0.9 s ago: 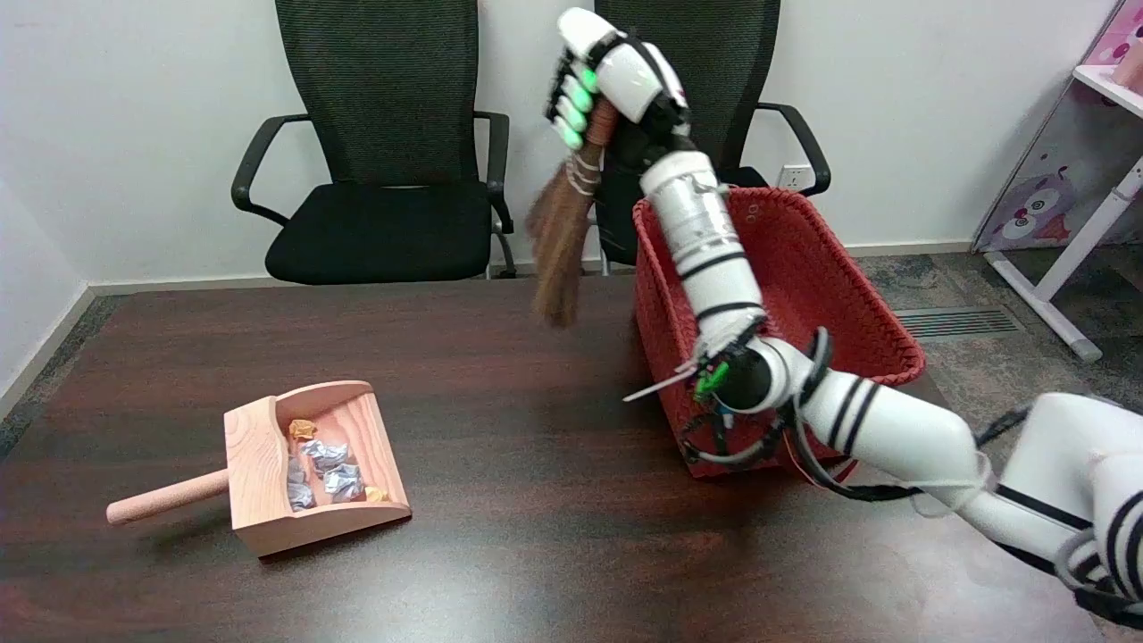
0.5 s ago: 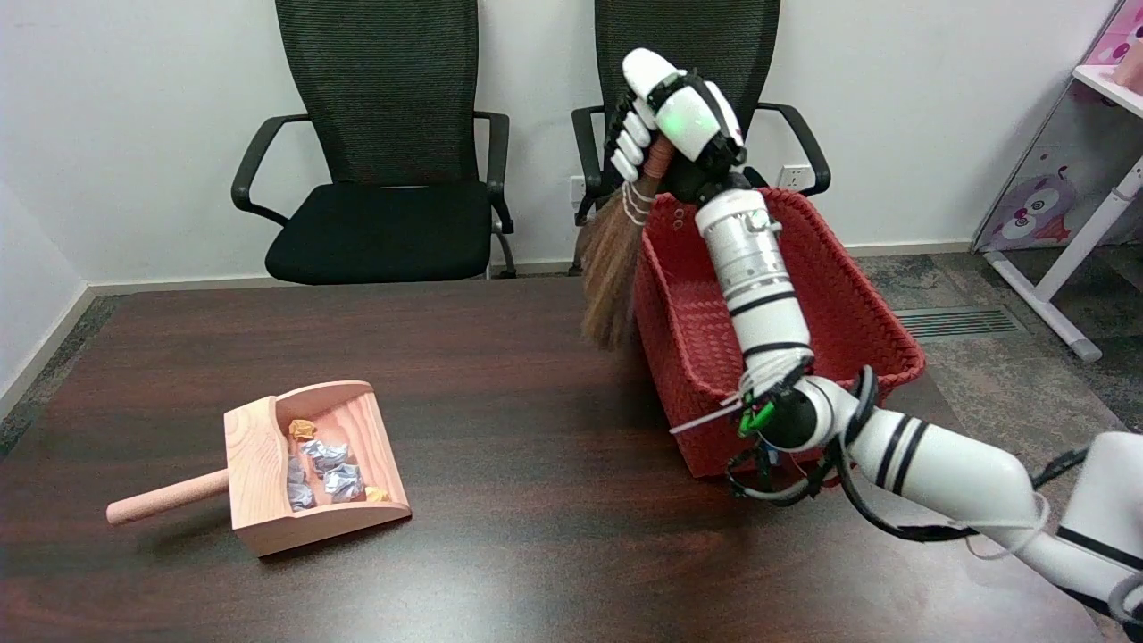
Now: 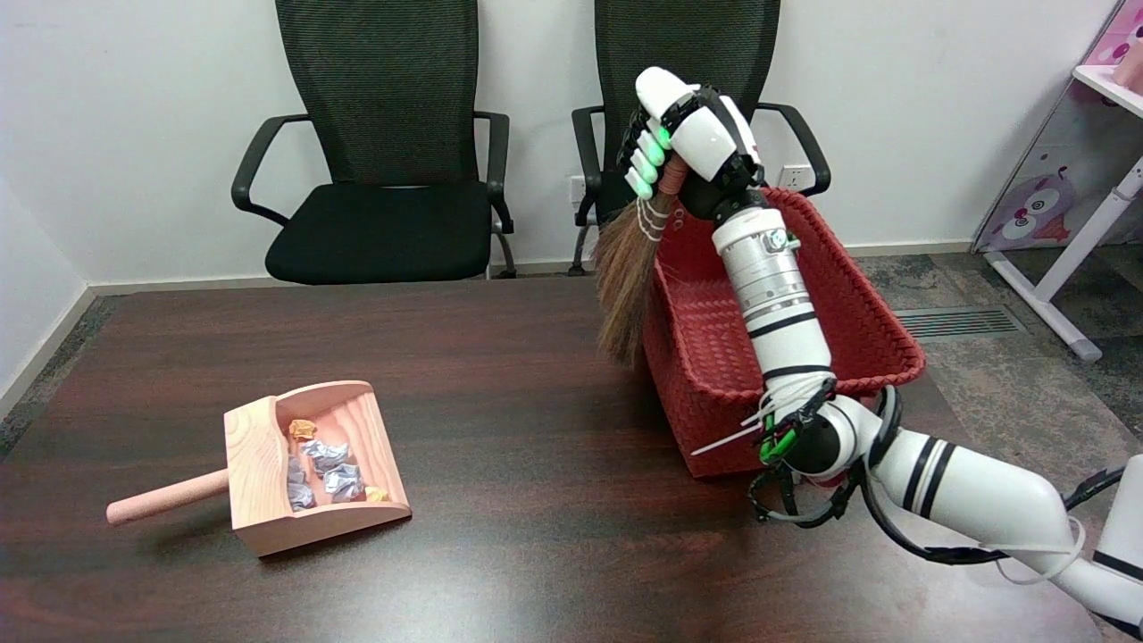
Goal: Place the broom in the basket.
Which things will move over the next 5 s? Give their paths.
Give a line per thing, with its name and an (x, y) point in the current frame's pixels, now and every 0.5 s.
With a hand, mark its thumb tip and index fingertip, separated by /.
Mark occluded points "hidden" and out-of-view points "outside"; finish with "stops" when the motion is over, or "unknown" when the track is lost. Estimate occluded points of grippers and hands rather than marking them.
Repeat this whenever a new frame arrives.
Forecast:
brown straw broom: (636, 261) (623, 267) (610, 274) (594, 209) (668, 143) (729, 166) (749, 226) (739, 289) (711, 318) (697, 326) (698, 335)
white five-fingered robot hand: (646, 96)/(664, 138) (623, 102)/(643, 143) (599, 108)/(621, 149) (582, 26)/(605, 60) outside (752, 0)/(770, 12) (729, 67)/(749, 93) (682, 148)/(705, 186) (621, 202)/(654, 232) (599, 224)/(632, 249) (581, 232)/(594, 204)

